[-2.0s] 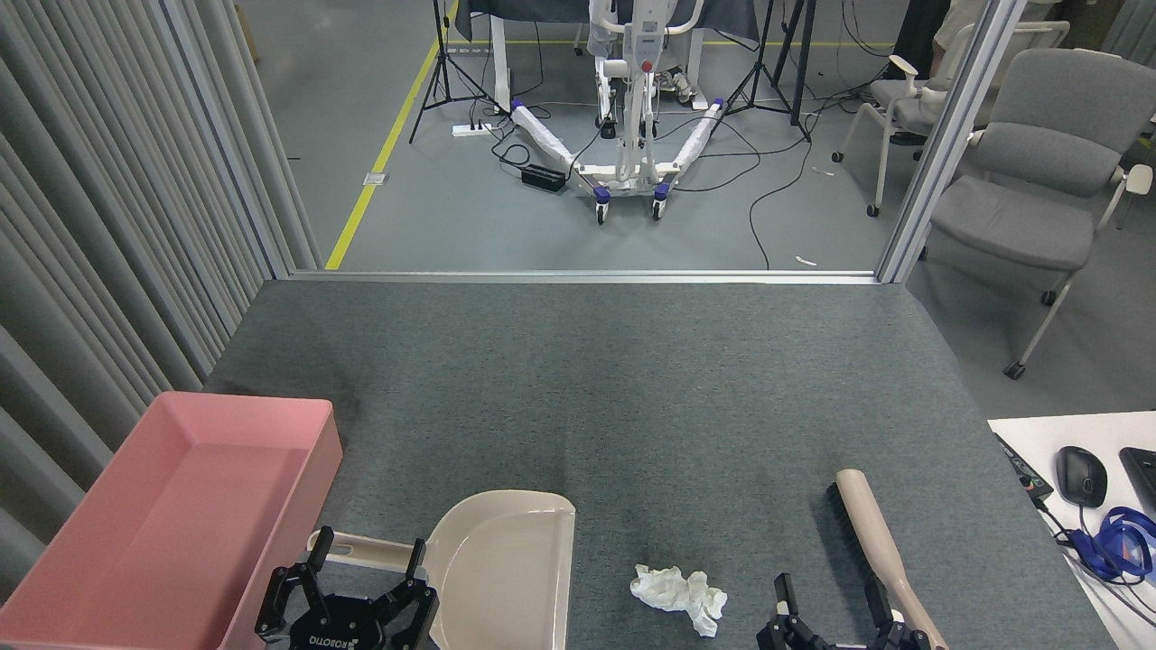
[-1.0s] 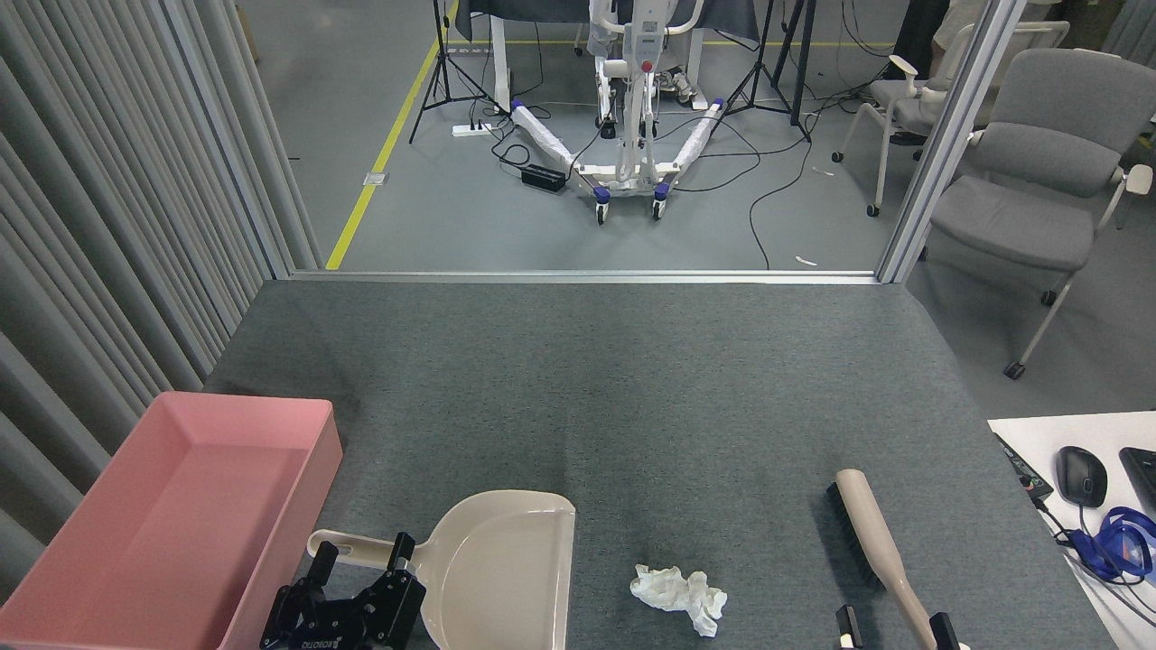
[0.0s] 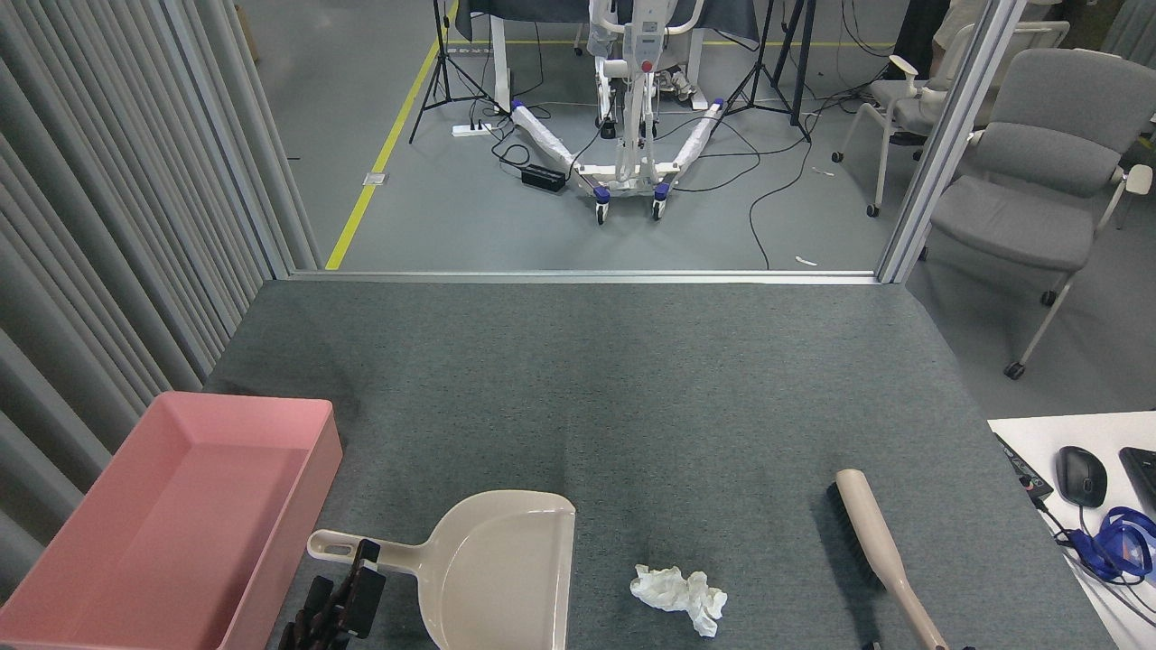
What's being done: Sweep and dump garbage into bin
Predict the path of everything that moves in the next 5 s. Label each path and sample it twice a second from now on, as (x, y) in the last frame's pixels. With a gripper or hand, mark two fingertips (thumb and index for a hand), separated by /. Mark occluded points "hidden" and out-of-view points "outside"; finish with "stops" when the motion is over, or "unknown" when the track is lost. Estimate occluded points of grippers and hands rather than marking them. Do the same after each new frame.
robot's left gripper: (334, 585)/(375, 549) (343, 566)/(383, 530) (340, 550)/(379, 514) (346, 539)/(376, 512) stops
robot's right gripper: (964, 648)/(874, 643) outside outside outside outside outside outside/(939, 646) outside/(928, 641) (991, 643)/(931, 635) (958, 633)/(933, 630) (950, 633)/(938, 632)

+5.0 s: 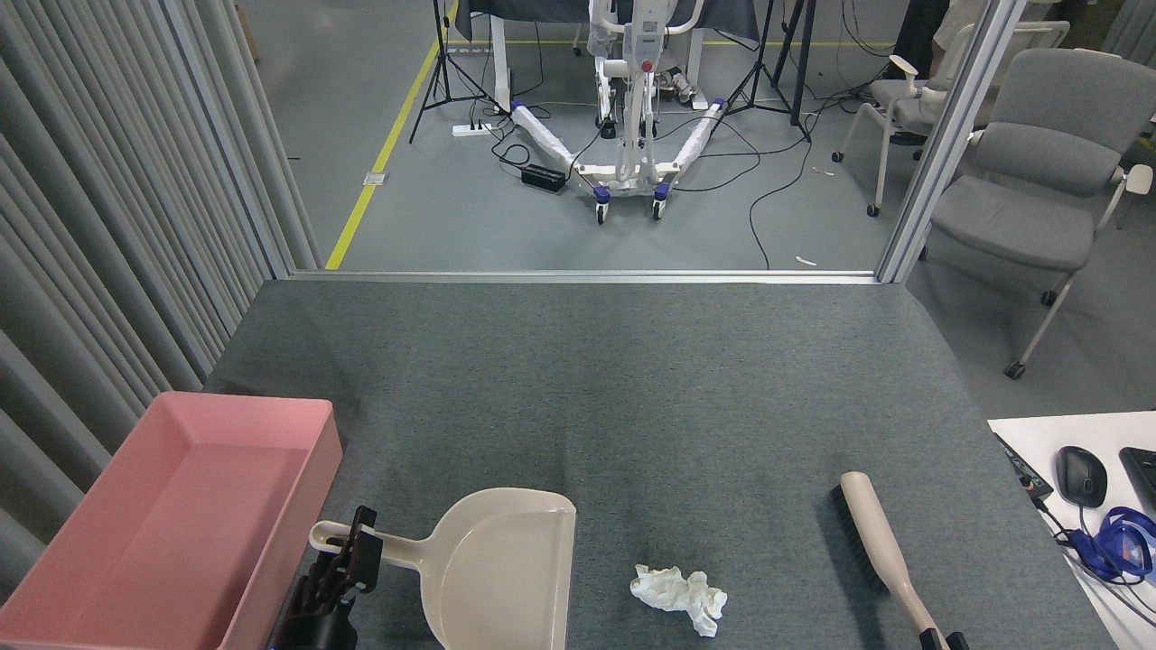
beige hand brush: (885, 562) (881, 563) (844, 576) (756, 587) (631, 599) (562, 592) (656, 552) (730, 531) (782, 512) (802, 498) (802, 498)
crumpled white tissue: (659, 587) (659, 587) (659, 587) (649, 583) (570, 583) (466, 594) (476, 588) stops
crumpled white tissue: (704, 603) (704, 603) (704, 603) (688, 606) (592, 622) (473, 641) stops
robot's left gripper: (345, 539)/(372, 515) (362, 525)/(364, 523) (366, 526)/(366, 526) (366, 529)/(366, 529) (363, 539)/(363, 539) (363, 538)/(363, 538) (363, 541)/(363, 541) (363, 542)/(363, 542) (363, 542)/(363, 542) (361, 542)/(361, 542) (352, 546)/(352, 546)
robot's right gripper: (950, 633)/(938, 632) (948, 634)/(937, 633) (917, 648)/(909, 648) outside outside outside (658, 587)/(658, 587) (824, 544)/(824, 544) (961, 520)/(884, 521) (1009, 522)/(929, 522) (1017, 528)/(936, 528)

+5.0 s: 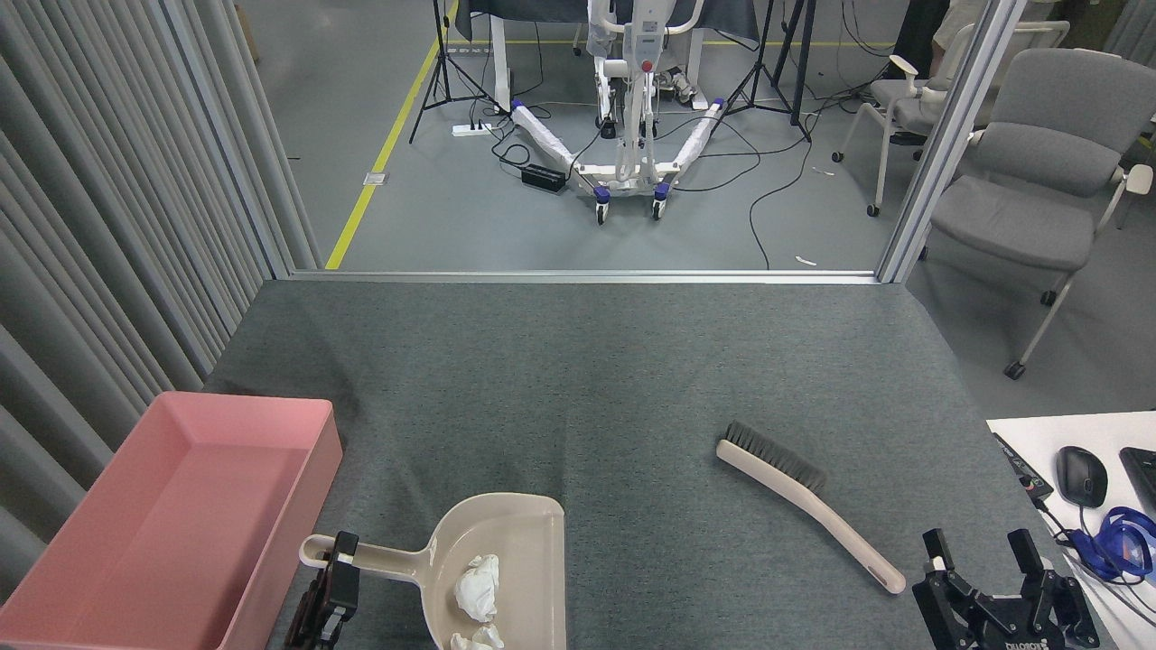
beige dustpan: (471, 578) (466, 554) (418, 506) (274, 456) (95, 439) (45, 445) (29, 440) (155, 441) (428, 516) (526, 549) (534, 570)
crumpled white tissue: (477, 587) (473, 560) (427, 508) (286, 461) (113, 445) (113, 475) (231, 549) stops
crumpled white tissue: (477, 645) (479, 625) (436, 577) (299, 519) (123, 508) (108, 527) (189, 573) (191, 632) stops
robot's left gripper: (351, 546)/(351, 546) (339, 523)/(339, 523) (275, 491)/(275, 491) (104, 462)/(104, 462) outside outside outside outside (327, 453)/(327, 453) (414, 488)/(414, 488) (427, 520)/(427, 520)
robot's right gripper: (1019, 528)/(938, 528) (1030, 535)/(946, 537) (1032, 558)/(948, 560) (1028, 563)/(944, 565) (1033, 571)/(948, 568) (1031, 576)/(946, 571) (1031, 572)/(947, 568) (1038, 568)/(954, 561) (1039, 588)/(954, 579) (1066, 598)/(978, 588) (1055, 587)/(968, 580)

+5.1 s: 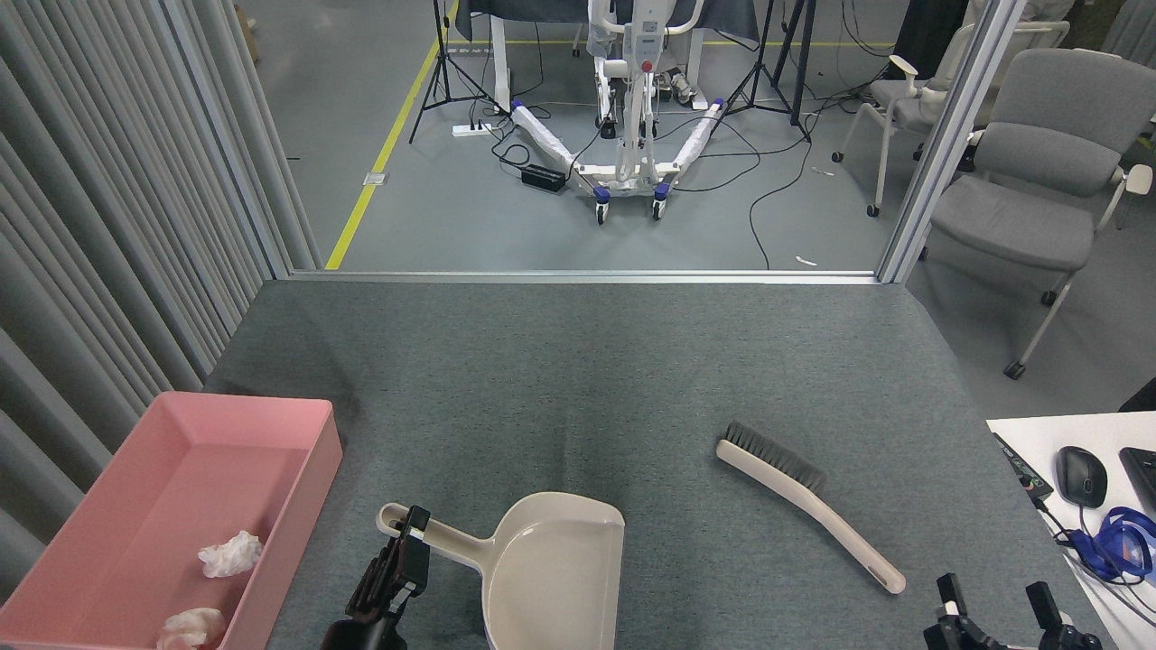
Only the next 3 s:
human hand on the left: outside outside outside outside (965, 200)/(966, 194) (783, 167)/(788, 171) (657, 148)/(668, 155)
human hand on the right: outside outside outside outside (1066, 301)/(1064, 313) (842, 209)/(839, 219) (769, 264)/(764, 276)
robot's left gripper: (428, 522)/(428, 522) (405, 559)/(448, 534) (358, 540)/(420, 528) (313, 535)/(391, 532) (304, 528)/(383, 524) (307, 522)/(386, 522) (259, 511)/(342, 521)
robot's right gripper: (1037, 582)/(951, 575) (950, 568)/(868, 567) (949, 566)/(867, 565) (905, 564)/(825, 565) (814, 561)/(731, 556) (811, 560)/(727, 553) (824, 559)/(739, 549)

